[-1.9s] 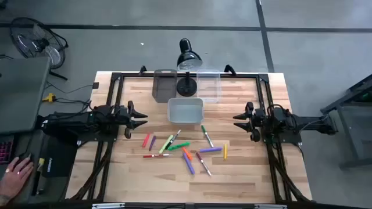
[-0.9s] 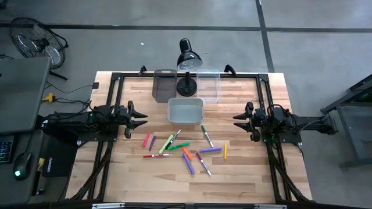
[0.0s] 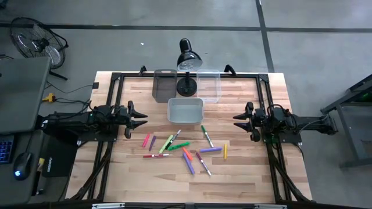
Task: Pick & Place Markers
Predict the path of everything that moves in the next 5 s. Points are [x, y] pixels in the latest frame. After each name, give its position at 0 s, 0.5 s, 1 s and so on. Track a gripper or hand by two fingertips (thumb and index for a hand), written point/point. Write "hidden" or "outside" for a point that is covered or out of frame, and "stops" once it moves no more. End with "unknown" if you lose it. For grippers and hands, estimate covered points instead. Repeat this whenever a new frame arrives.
robot's right gripper: [234, 124]/[233, 119] [234, 124]/[233, 119] [234, 124]/[233, 119] [234, 124]/[233, 119] [234, 124]/[233, 119] [234, 124]/[233, 119] [235, 129]/[234, 124] [235, 126]/[234, 121] [230, 127]/[230, 121] [228, 134]/[231, 130] [223, 139]/[227, 138]

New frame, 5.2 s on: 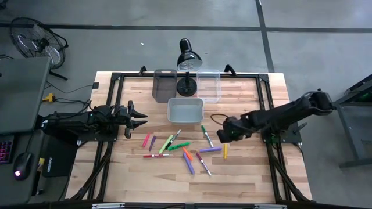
yellow crayon: [226, 152] [226, 152] [226, 152] [226, 152] [226, 152] [226, 151] [228, 151] [228, 151] [227, 147] [225, 139] hidden
robot's right gripper: [224, 142]/[228, 141] [223, 144]/[231, 143] [225, 146]/[233, 144] [224, 146]/[231, 145] [222, 149]/[230, 147] [225, 150]/[229, 149] [226, 150]/[229, 149] [227, 150]/[228, 149] [226, 146]/[227, 145] [222, 137]/[224, 137] [218, 121]/[220, 121]

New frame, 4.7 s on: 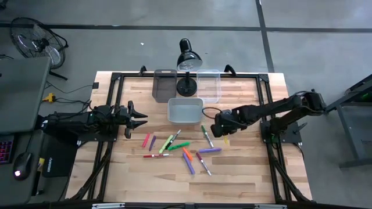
yellow crayon: [224, 136] hidden hidden hidden hidden [210, 89] stops
human hand: outside outside outside [240, 207]/[250, 203] [232, 204]/[243, 197] [233, 204]/[240, 195] [246, 207]/[245, 201] outside outside outside outside
robot's right gripper: [221, 133]/[223, 132] [215, 111]/[216, 111] [215, 89]/[216, 89] [210, 78]/[211, 78] [211, 81]/[213, 81] [212, 83]/[215, 83] [215, 82]/[218, 82] [221, 95]/[223, 93] [223, 117]/[223, 114] [221, 140]/[220, 136] [212, 152]/[211, 147]

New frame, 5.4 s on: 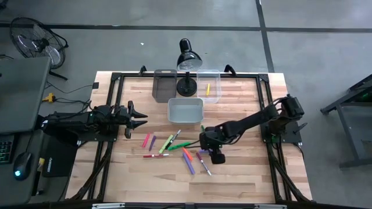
robot's right gripper: [209, 155]/[207, 148] [209, 155]/[207, 147] [209, 155]/[207, 148] [208, 155]/[207, 148] [209, 154]/[208, 150] [205, 151]/[204, 148] [195, 139]/[194, 136] [188, 116]/[188, 113] [186, 113]/[186, 111] stops

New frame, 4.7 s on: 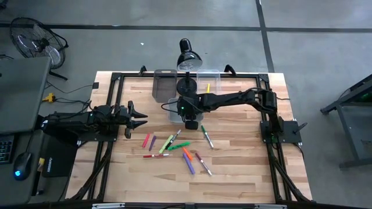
robot's right gripper: [185, 115]/[186, 112] [184, 113]/[185, 107] [192, 121]/[196, 117] [208, 134]/[213, 131] [206, 141]/[212, 137] [206, 145]/[212, 141] [209, 146]/[213, 143] [211, 149]/[213, 148] [212, 150]/[212, 150] [214, 151]/[214, 151] [211, 139]/[211, 139]

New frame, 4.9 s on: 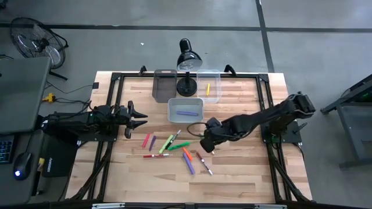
white marker with green cap: [208, 143] [208, 143] [208, 143] [208, 143] [208, 143] [209, 143] [209, 143] [209, 143] [209, 143] hidden [204, 127]
robot's right gripper: [211, 139]/[211, 139] [211, 146]/[211, 145] [208, 148]/[213, 144] [206, 149]/[211, 146] [208, 148]/[211, 146] [209, 147]/[211, 146] [210, 147]/[211, 147] [211, 147]/[211, 146] [208, 145]/[208, 145] [205, 132]/[206, 132] [203, 132]/[203, 131]

